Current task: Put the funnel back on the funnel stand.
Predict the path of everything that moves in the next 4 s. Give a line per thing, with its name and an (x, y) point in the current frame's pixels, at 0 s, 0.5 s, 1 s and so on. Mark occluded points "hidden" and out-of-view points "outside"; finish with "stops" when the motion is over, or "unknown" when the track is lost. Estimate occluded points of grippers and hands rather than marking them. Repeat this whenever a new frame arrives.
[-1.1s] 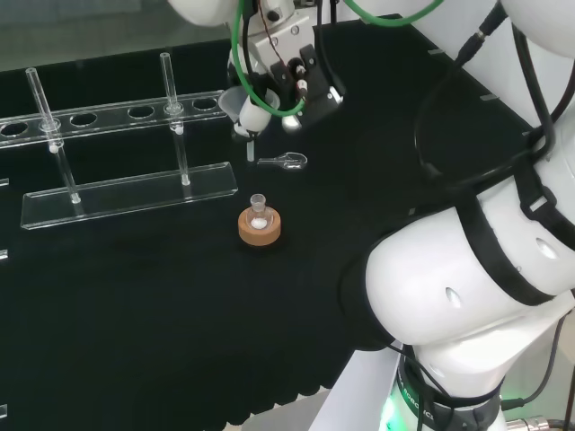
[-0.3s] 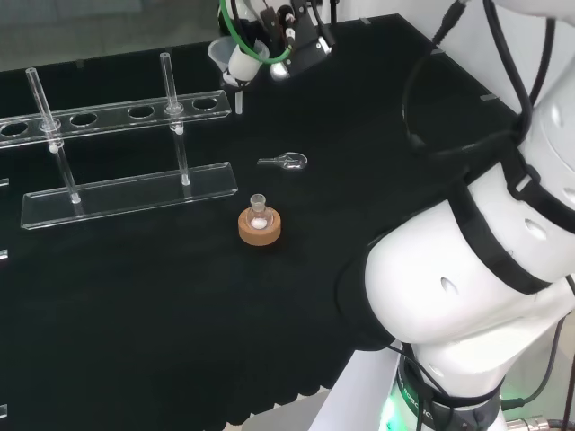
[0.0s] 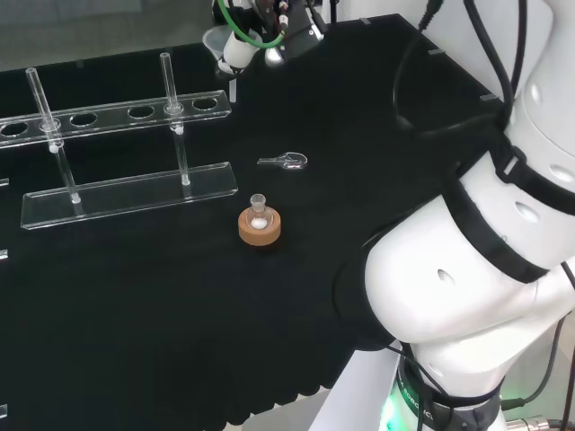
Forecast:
translucent plastic funnel: (222, 57) (213, 48) (207, 47) (201, 55) (200, 64) (202, 73) (203, 83) (201, 91) (200, 97)
robot's hand: (236, 50) (225, 40) (219, 39) (216, 48) (210, 53) (213, 66) (212, 75) (201, 77) (197, 75)

